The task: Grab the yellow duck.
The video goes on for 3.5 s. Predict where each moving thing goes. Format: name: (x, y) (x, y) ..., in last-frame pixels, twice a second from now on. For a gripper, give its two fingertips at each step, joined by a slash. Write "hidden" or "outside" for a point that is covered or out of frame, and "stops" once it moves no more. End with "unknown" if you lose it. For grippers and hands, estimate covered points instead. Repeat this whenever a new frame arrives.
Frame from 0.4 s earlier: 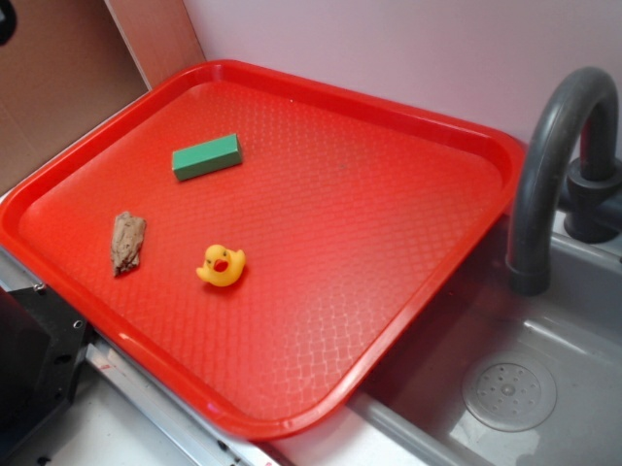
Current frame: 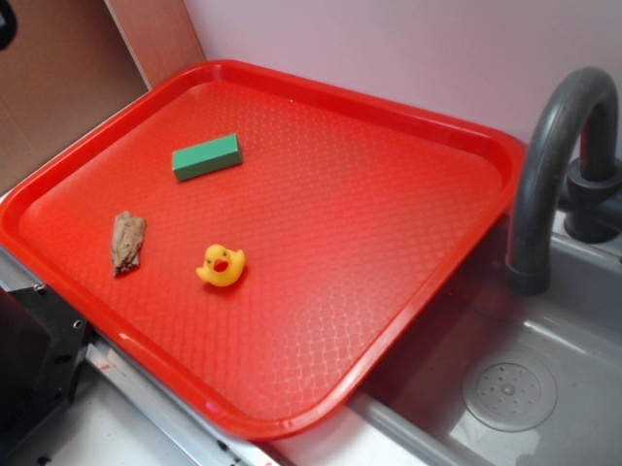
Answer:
yellow rubber duck: (222, 266) (222, 266) (222, 266) (222, 266) (222, 266) (222, 267) (226, 235) (234, 148)
robot's right gripper: outside/(1, 34) (27, 81)/(65, 88) (126, 154)/(170, 173) (182, 181)/(230, 206) (210, 219)/(253, 251) (218, 237)/(260, 272) (224, 242)/(254, 268) (235, 147)/(271, 160)

